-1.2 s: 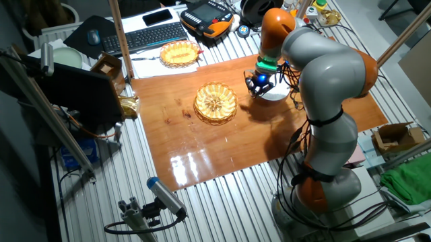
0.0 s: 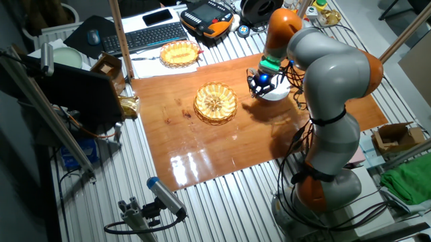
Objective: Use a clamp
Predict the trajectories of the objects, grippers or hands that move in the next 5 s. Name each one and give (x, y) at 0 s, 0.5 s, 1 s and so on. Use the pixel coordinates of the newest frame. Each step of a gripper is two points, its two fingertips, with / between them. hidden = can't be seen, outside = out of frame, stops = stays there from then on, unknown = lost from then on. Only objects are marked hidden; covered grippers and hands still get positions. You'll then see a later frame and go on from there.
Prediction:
small yellow clamp: (257, 97) (251, 97) (245, 96) (241, 95) (240, 95) (239, 95) (239, 95) (238, 97) stops
gripper: (252, 96)/(254, 96) (251, 96)/(252, 96) (244, 95)/(245, 96) (240, 95)/(241, 96) (238, 95)/(239, 96) (237, 95)/(239, 96) (237, 95)/(238, 96) (236, 97)/(238, 98) stops

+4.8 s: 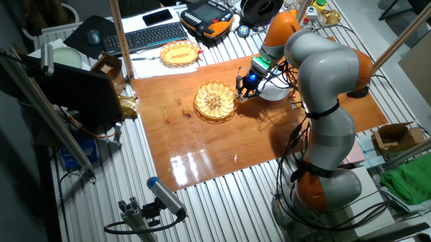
gripper: (237, 98)/(238, 100) (237, 99)/(238, 100) (236, 99)/(237, 100) (236, 99)/(237, 100) (235, 99)/(236, 100) (234, 99)/(236, 100) (232, 96)/(237, 101) (232, 93)/(240, 99) (235, 92)/(242, 96) (245, 88)/(245, 88) (254, 84)/(254, 84)

